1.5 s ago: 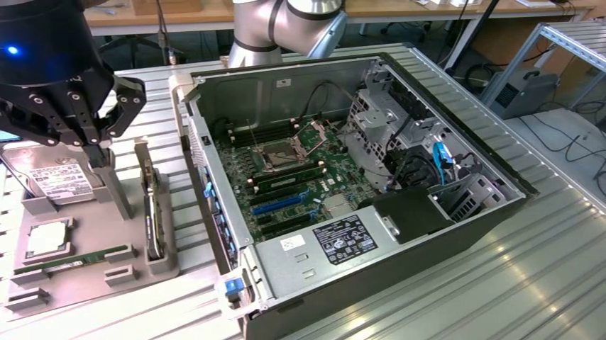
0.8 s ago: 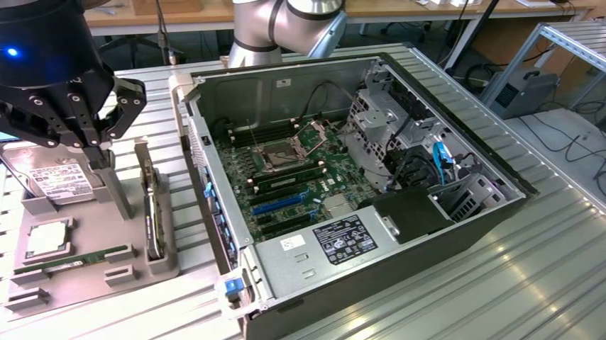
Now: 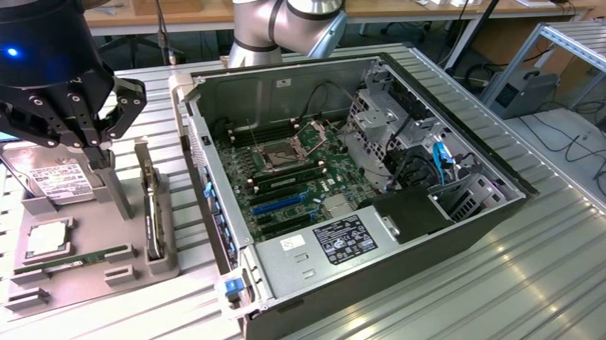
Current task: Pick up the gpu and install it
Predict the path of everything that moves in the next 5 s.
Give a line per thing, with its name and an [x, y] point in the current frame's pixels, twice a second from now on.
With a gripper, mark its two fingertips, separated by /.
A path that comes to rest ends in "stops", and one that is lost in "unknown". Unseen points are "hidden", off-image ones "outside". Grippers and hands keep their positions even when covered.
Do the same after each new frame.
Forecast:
gripper: [104, 164]/[104, 164] [112, 162]/[96, 165] [124, 159]/[83, 166] [128, 158]/[77, 166] [129, 159]/[78, 168] [130, 160]/[79, 169] [130, 162]/[79, 170] stops

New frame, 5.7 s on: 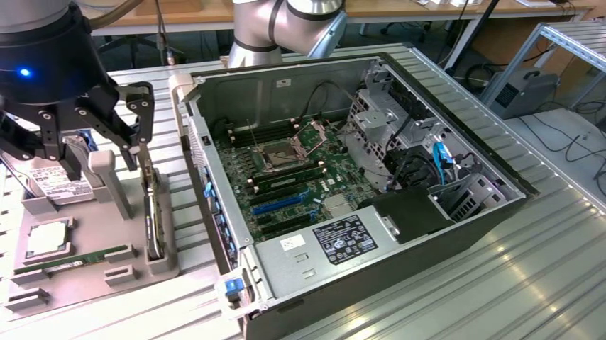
gripper: [132, 166]/[82, 175] [132, 167]/[83, 176] [133, 168]/[83, 177] [133, 169]/[84, 178] [133, 170]/[84, 179] [134, 171]/[85, 180] [134, 172]/[85, 180] [134, 173]/[86, 181] [137, 176]/[89, 185] [144, 179]/[98, 188] [151, 187]/[107, 195]

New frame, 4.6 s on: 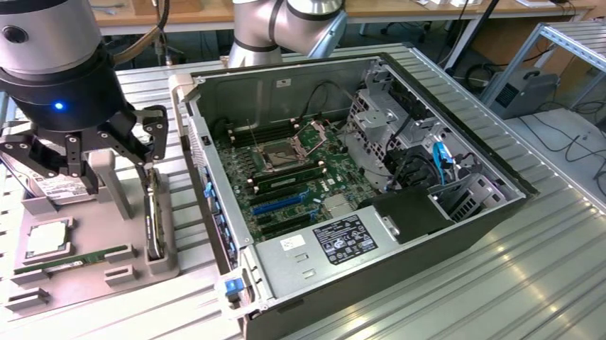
gripper: [145, 180]/[99, 189] [153, 187]/[109, 195] [155, 187]/[112, 195] [159, 186]/[117, 194] [161, 186]/[119, 194] [163, 186]/[121, 194] [166, 186]/[124, 194] stops

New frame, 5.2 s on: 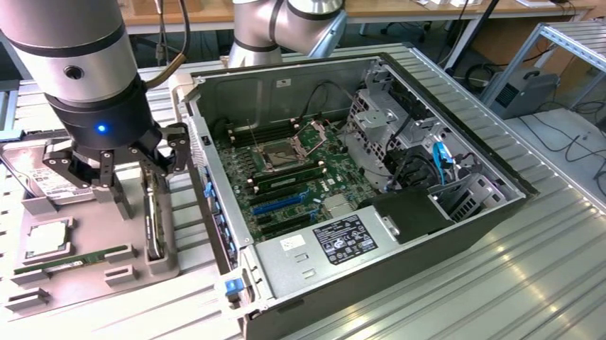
gripper: [165, 189]/[124, 197] [165, 187]/[124, 195] [162, 186]/[122, 194] [160, 187]/[120, 195] [160, 191]/[121, 199] [162, 195]/[123, 203] [163, 199]/[126, 207] [165, 202]/[127, 208] [167, 204]/[131, 210] stops

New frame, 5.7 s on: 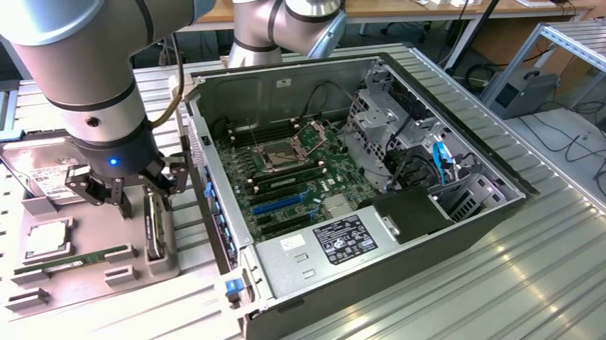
gripper: [168, 207]/[132, 213] [168, 207]/[132, 213] [167, 203]/[132, 209] [167, 203]/[132, 209] [162, 204]/[138, 208] [157, 206]/[144, 208] [157, 206]/[144, 208] [157, 206]/[144, 208] [156, 204]/[143, 206] stops

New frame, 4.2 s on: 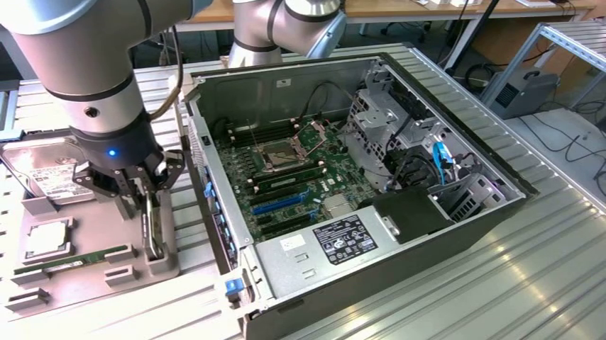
graphics card: [150, 208] [149, 206] [148, 205] [147, 203] [145, 199] [143, 194] [142, 190] [140, 185] [139, 180] [137, 175] [135, 171]
gripper: [156, 203]/[143, 205] [155, 202]/[143, 204] [155, 200]/[142, 202] [154, 198]/[141, 200] [152, 194]/[139, 196] [151, 189]/[137, 191] [149, 183]/[135, 185] [147, 177]/[133, 179] [145, 171]/[131, 173] [143, 166]/[129, 168] [142, 161]/[128, 163]

